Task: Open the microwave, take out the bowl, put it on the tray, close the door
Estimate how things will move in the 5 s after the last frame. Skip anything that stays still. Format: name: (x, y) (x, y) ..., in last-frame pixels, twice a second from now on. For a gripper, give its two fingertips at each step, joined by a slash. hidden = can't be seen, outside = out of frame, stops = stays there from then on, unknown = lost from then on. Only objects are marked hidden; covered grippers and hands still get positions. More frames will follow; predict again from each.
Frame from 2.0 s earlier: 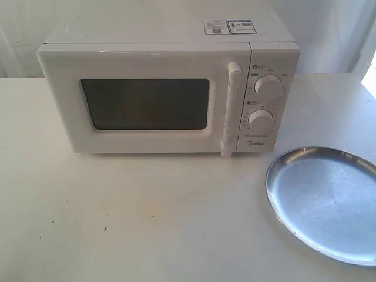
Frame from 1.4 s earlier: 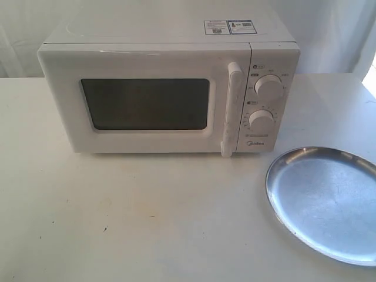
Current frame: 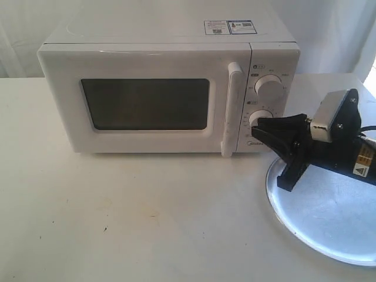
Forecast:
white microwave door: (147, 99) (147, 99) (147, 99) (147, 102) (147, 109) (147, 112) (145, 121) (138, 133) (134, 138) (86, 154) (38, 169)
robot's right gripper: (247, 132)/(253, 123) (234, 128)/(254, 104) (217, 136)/(233, 113) (207, 138)/(217, 120) (203, 141)/(206, 133) (202, 152)/(203, 146) (208, 171)/(211, 158) (181, 277)/(178, 259) (238, 8)/(238, 8) (202, 124)/(202, 124) (152, 149)/(153, 149)

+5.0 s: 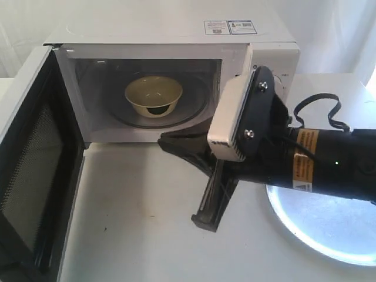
white microwave door: (38, 169) (38, 170) (39, 170) (40, 170) (40, 170) (40, 170) (40, 170) (40, 170) (38, 170) (90, 155) (139, 117)
cream bowl with dark markings: (153, 96) hidden hidden (164, 98) (275, 155) (293, 163) (300, 175) stops
robot's right gripper: (152, 149)/(153, 149) (140, 116)/(165, 90) (129, 118)/(147, 97) (134, 111)/(136, 109) (240, 178)/(242, 175) (261, 181)/(263, 178) (265, 184)/(282, 164) (119, 91)/(121, 90) outside outside (140, 42)/(140, 42)

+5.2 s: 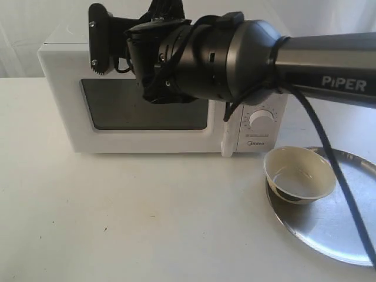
robot's right gripper: (157, 32)/(157, 32) (200, 75)/(200, 75) (255, 180)/(255, 180) (276, 184)/(276, 184) outside outside outside outside outside stops

